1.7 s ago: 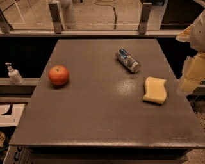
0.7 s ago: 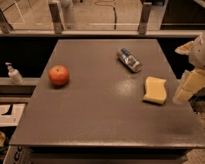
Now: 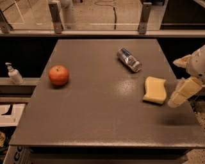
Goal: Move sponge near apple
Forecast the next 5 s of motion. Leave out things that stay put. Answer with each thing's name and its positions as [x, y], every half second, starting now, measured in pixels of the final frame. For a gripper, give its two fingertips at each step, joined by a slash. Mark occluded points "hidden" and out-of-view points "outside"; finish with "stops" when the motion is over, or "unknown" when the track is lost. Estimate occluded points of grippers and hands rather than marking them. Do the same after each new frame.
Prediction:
yellow sponge: [155, 90] [155, 90] [155, 90] [152, 92] [149, 89] [148, 84] [140, 80] [127, 78] [118, 80] [114, 82] [109, 85]
robot gripper: [171, 105]/[174, 62] [167, 108]/[170, 69] [162, 111]/[165, 75] [156, 107]/[159, 81] [153, 102]/[156, 80] [152, 96]/[155, 77] [145, 92]/[147, 72] [132, 90]/[135, 69] [124, 92]/[126, 70] [119, 94]/[121, 72] [114, 97]/[117, 74]

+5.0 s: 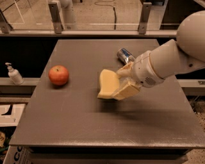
yellow sponge: [109, 85] [98, 85] [87, 85] [78, 84] [74, 83] [73, 83] [74, 82] [74, 81] [76, 80] [77, 81] [78, 81]
robot gripper: [114, 97]/[117, 74] [102, 96]/[105, 75] [91, 96]/[94, 75] [82, 95]/[85, 74] [78, 93]/[81, 74] [76, 92]/[79, 73] [77, 92]/[80, 72] [78, 92]/[81, 72] [79, 91]/[82, 71] [81, 102]/[89, 66] [81, 105]/[92, 65]

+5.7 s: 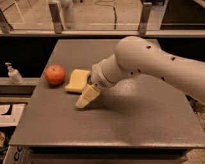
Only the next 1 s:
robot gripper: [79, 106]/[93, 67] [83, 102]/[99, 65] [86, 97]/[105, 62]

